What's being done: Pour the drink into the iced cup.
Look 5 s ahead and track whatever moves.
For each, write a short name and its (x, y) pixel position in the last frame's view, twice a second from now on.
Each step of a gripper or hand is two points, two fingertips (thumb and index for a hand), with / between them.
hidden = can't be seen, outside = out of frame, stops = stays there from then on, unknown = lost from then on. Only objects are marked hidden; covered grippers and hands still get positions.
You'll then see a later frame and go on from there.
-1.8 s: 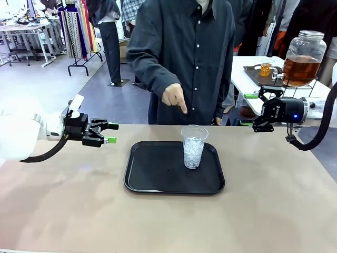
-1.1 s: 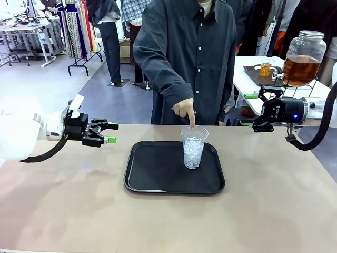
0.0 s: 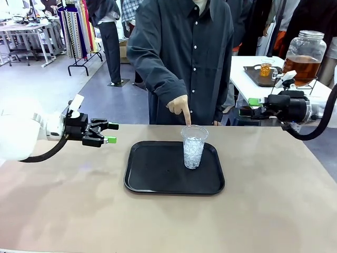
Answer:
hand on the left: (184, 111)/(189, 125) (184, 111)/(190, 125) (185, 112)/(191, 126) (185, 112)/(192, 126) (186, 113)/(192, 126) (186, 113)/(192, 126) (187, 113)/(193, 126) (171, 97)/(174, 106) (153, 104)/(152, 109) outside outside
robot's right gripper: (239, 113)/(249, 101) (241, 114)/(249, 104) (238, 112)/(245, 118) (228, 129)/(233, 144) (225, 133)/(229, 147) (223, 134)/(226, 148) (208, 138)/(210, 152) (202, 142)/(205, 156) (200, 142)/(203, 157) (194, 143)/(197, 158) (188, 144)/(191, 158)

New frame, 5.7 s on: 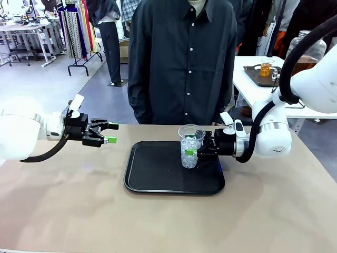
clear plastic cup with ice: (191, 147) (190, 146) (191, 140) (195, 115) (197, 103) stops
hand on the left: outside outside outside (151, 121)/(148, 125) (155, 119)/(151, 124) (171, 101)/(162, 110) (198, 80)/(182, 92) (210, 83)/(193, 93) (209, 84)/(196, 94) stops
hand on the right: (213, 125)/(215, 129) (214, 125)/(216, 129) (214, 125)/(216, 129) (214, 125)/(216, 129) (214, 125)/(217, 129) (215, 125)/(218, 129) (217, 125)/(221, 128) (221, 124)/(224, 128) stops
robot's right gripper: (184, 139)/(184, 152) (181, 141)/(181, 152) (179, 141)/(180, 150) (185, 108)/(186, 115) (186, 96)/(188, 103) (186, 99)/(188, 106) (186, 99)/(188, 106) (186, 99)/(188, 106) (186, 99)/(188, 105) (186, 99)/(188, 105) (191, 97)/(193, 106)

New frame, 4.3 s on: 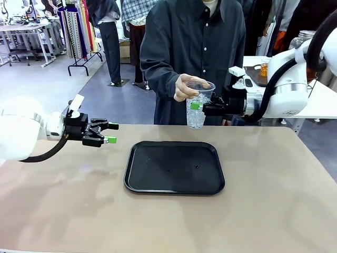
clear plastic cup with ice: (198, 104) (198, 104) (195, 101) (194, 98) (195, 97) (197, 97) (196, 99) (214, 97) (236, 93) (258, 88) (266, 88)
hand on the left: (209, 85)/(199, 94) (209, 84)/(199, 93) (206, 82)/(195, 91) (205, 79)/(193, 87) (206, 78)/(195, 86) (207, 78)/(197, 85) (207, 81)/(198, 88) (226, 76)/(221, 83) (250, 69)/(248, 75) (275, 63)/(276, 68) (281, 64)/(283, 67)
hand on the right: (223, 124)/(226, 128) (221, 124)/(224, 128) (220, 123)/(222, 128) (219, 124)/(222, 128) (220, 123)/(222, 127) (222, 123)/(223, 127) (220, 121)/(219, 125) outside outside outside outside
robot's right gripper: (186, 99)/(188, 105) (187, 98)/(189, 105) (202, 98)/(205, 106) (221, 109)/(225, 120) (229, 123)/(234, 137) stops

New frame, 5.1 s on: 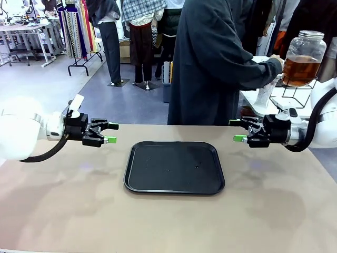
clear plastic cup with ice: (267, 89) (267, 88) (267, 87) (267, 87) (267, 87) (267, 87) (267, 87) (267, 87) (267, 87) (263, 86) (256, 85)
hand on the left: (281, 64)/(283, 67) (286, 67)/(291, 65) (287, 67)/(291, 65) (287, 67)/(291, 66) (287, 68)/(291, 66) (287, 68)/(291, 66) (287, 68)/(291, 66) (285, 66)/(289, 64) (282, 66)/(285, 65) (282, 66)/(284, 67) (283, 65)/(286, 68)

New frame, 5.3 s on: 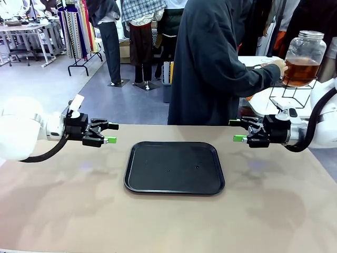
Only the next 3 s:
clear plastic cup with ice: (252, 85) (262, 80) (271, 74) stops
hand on the left: (284, 65)/(287, 68) (268, 72)/(271, 76) (253, 80)/(255, 84) (249, 82)/(251, 87) (243, 92)/(246, 96) (246, 89)/(250, 93) (238, 90)/(241, 94)
hand on the right: outside outside (276, 69)/(277, 63) (277, 69)/(278, 65) (243, 79)/(240, 83) outside outside

